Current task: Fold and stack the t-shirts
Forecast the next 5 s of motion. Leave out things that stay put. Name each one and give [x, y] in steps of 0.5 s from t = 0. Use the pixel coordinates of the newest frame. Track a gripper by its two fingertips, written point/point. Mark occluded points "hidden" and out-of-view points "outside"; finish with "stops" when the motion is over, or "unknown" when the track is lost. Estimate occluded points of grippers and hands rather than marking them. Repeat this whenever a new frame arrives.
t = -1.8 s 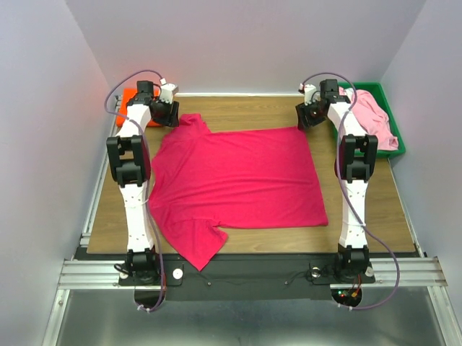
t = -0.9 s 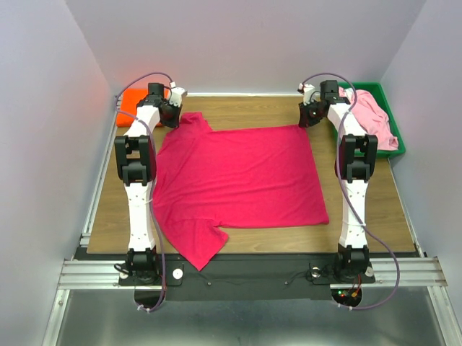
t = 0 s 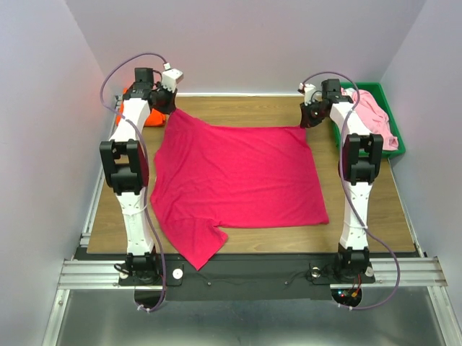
crimson t-shirt: [230, 180] [231, 183] [231, 188] stops
robot's left gripper: [175, 109]/[175, 109] [171, 119]/[171, 119] [168, 138]/[168, 138] [170, 170]/[172, 172] [170, 139]/[176, 145] [173, 150]/[179, 153] [172, 152]/[178, 155] [168, 152]/[174, 154] [169, 155]/[175, 157] [169, 154]/[175, 156] [172, 157]/[175, 158]
robot's right gripper: [300, 126]/[300, 126] [305, 124]/[305, 124] [311, 136]/[311, 136] [305, 162]/[310, 159] [303, 136]/[311, 131] [256, 135]/[261, 133] [220, 136]/[225, 135] [200, 150]/[204, 149] stops

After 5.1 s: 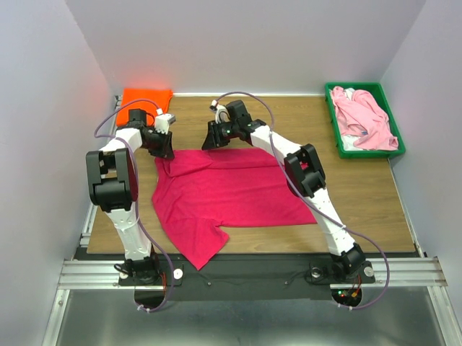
robot's left gripper: [173, 156]/[175, 157] [174, 155]/[174, 155] [175, 155]/[175, 155] [175, 153]/[175, 153] [172, 152]/[172, 152] [172, 165]/[172, 165] [168, 183]/[170, 186] [169, 171]/[172, 176] [177, 171]/[180, 174] [166, 171]/[170, 173] [173, 156]/[177, 157]
robot's right gripper: [201, 149]/[204, 148] [201, 149]/[205, 147] [202, 151]/[207, 150] [201, 154]/[204, 153] [203, 154]/[203, 154] [205, 168]/[205, 168] [206, 183]/[208, 182] [226, 173]/[230, 170] [287, 162]/[292, 160] [292, 165]/[297, 163] [287, 150]/[292, 149]

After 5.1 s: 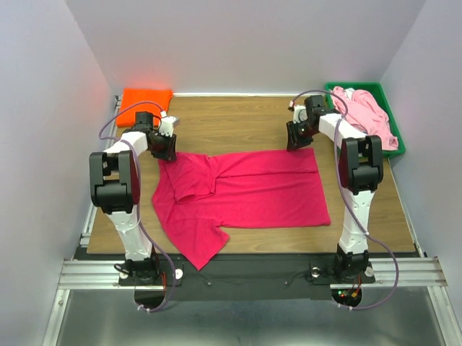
crimson t-shirt: [234, 194] [229, 172] [229, 170] [229, 170] [229, 170] [229, 170] [229, 170] [229, 168] [229, 166] [230, 162] [230, 160]
robot's left gripper: [172, 158]/[176, 159] [163, 137]/[167, 138] [157, 128]/[165, 132] [165, 176]/[169, 181] [164, 179]/[169, 185] [170, 196]/[173, 202] [169, 198]/[169, 198] [165, 205]/[165, 205] [165, 179]/[165, 179] [167, 162]/[167, 162] [165, 161]/[168, 166]
robot's right gripper: [288, 150]/[293, 149] [286, 132]/[294, 131] [292, 134]/[309, 127] [303, 192]/[308, 186] [310, 204]/[315, 198] [315, 200]/[315, 199] [317, 199]/[317, 199] [321, 196]/[321, 196] [320, 172]/[320, 172] [314, 158]/[314, 158] [307, 157]/[314, 149]

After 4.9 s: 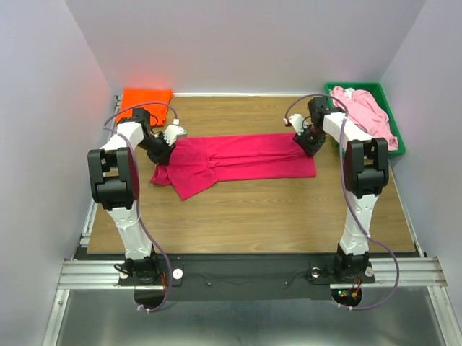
crimson t-shirt: [230, 160] [230, 160] [230, 160] [230, 164] [230, 170] stops
robot's left gripper: [167, 163]/[168, 165] [154, 168]/[160, 175] [161, 181]/[164, 184] [161, 192]/[161, 192] [158, 190]/[162, 197] [186, 207]/[187, 214] [192, 200]/[192, 200] [187, 156]/[187, 156] [187, 148]/[187, 148] stops
robot's right gripper: [308, 157]/[312, 151] [316, 157]/[326, 153] [308, 172]/[316, 171] [318, 176]/[318, 176] [315, 168]/[325, 166] [297, 164]/[304, 162] [298, 164]/[305, 163] [297, 167]/[304, 166] stops

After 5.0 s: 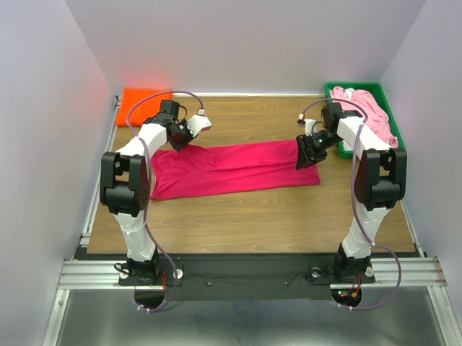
robot's left gripper: [186, 146]/[186, 146] [193, 169]/[193, 171] [200, 163]/[203, 169] [219, 161]/[222, 167] [223, 167]/[223, 167] [226, 163]/[227, 164] [249, 164]/[250, 165] [244, 167]/[245, 167] [244, 172]/[245, 172] [241, 163]/[243, 166] [198, 161]/[203, 164]
robot's right gripper: [296, 169]/[303, 167] [296, 169]/[304, 167] [299, 165]/[306, 163] [302, 165]/[309, 161] [302, 164]/[306, 162] [295, 157]/[302, 155] [282, 159]/[285, 160] [282, 164]/[285, 165] [289, 151]/[293, 154] [300, 145]/[308, 147] [304, 141]/[313, 141]

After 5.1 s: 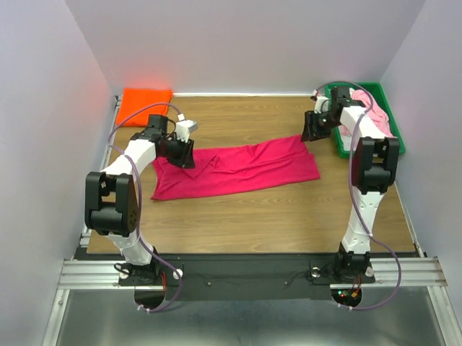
crimson t-shirt: [233, 169] [235, 167] [240, 161] [239, 159] [243, 176] [243, 185] [243, 185] [233, 162] [234, 155] stops
robot's left gripper: [191, 164]/[196, 166] [181, 168]/[183, 168] [203, 121]/[207, 124] [199, 131]/[203, 133] [215, 132]/[218, 133] [219, 129]/[224, 131] [228, 162]/[231, 163] [223, 135]/[225, 136] [220, 132]/[225, 132] [202, 122]/[207, 128] [206, 204]/[206, 215]
robot's right gripper: [301, 140]/[309, 140] [292, 157]/[295, 156] [279, 190]/[282, 188] [276, 175]/[278, 174] [258, 210]/[261, 209] [256, 153]/[260, 151] [251, 155]/[255, 154] [248, 138]/[252, 137] [247, 129]/[255, 128] [260, 136]/[267, 130] [262, 227]/[264, 218]

